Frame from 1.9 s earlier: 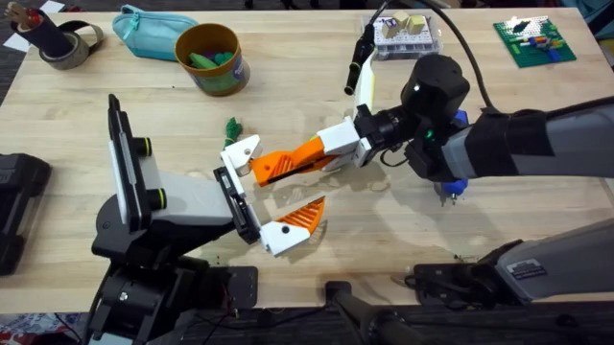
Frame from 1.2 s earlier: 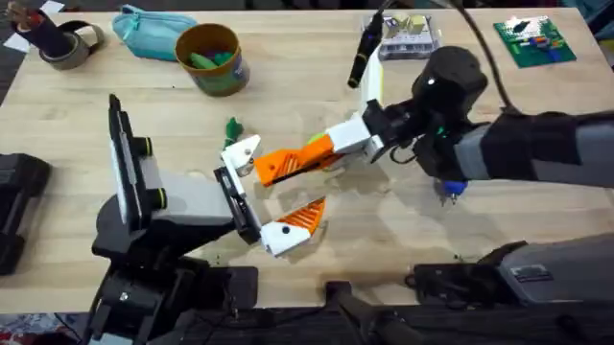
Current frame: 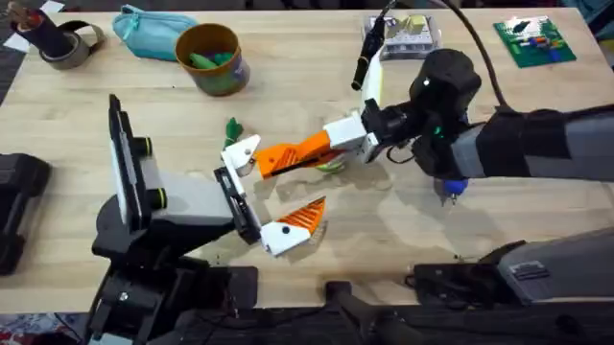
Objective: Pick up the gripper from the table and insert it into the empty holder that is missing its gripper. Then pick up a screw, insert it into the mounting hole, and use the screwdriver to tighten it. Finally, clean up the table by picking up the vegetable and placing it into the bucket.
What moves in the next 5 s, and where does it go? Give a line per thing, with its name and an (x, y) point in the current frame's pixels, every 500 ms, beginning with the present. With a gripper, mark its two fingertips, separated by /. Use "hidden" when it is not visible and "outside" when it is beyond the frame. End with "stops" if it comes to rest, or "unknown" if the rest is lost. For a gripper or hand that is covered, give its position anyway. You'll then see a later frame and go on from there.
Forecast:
orange ribbed gripper finger: (279, 159) (276, 162) (275, 161) (270, 162) (268, 159) (267, 156) stops
robot's right gripper: (300, 157)/(300, 157) (297, 160)/(297, 160) (296, 159)/(296, 159) (289, 161)/(289, 161) (280, 151)/(280, 151) (275, 150)/(275, 150) (275, 150)/(275, 150) (272, 146)/(276, 156) (268, 141)/(276, 165) (282, 121)/(287, 148) (278, 131)/(284, 156)

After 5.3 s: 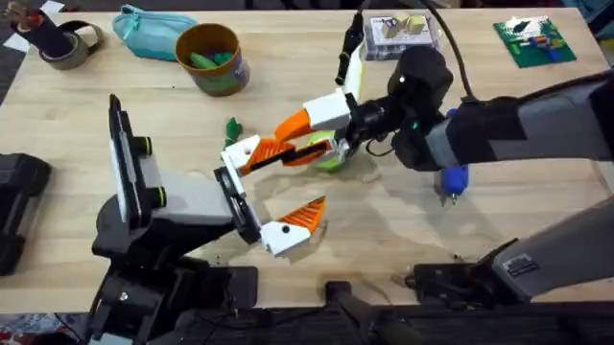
robot's right gripper: (280, 137)/(284, 159) (280, 138)/(283, 155) (282, 136)/(284, 146) (280, 143)/(281, 146) (280, 145)/(280, 145) (281, 147)/(281, 147) (277, 145)/(277, 145) (274, 143)/(274, 143) (273, 143)/(274, 144) (264, 142)/(274, 168) (285, 118)/(291, 146)

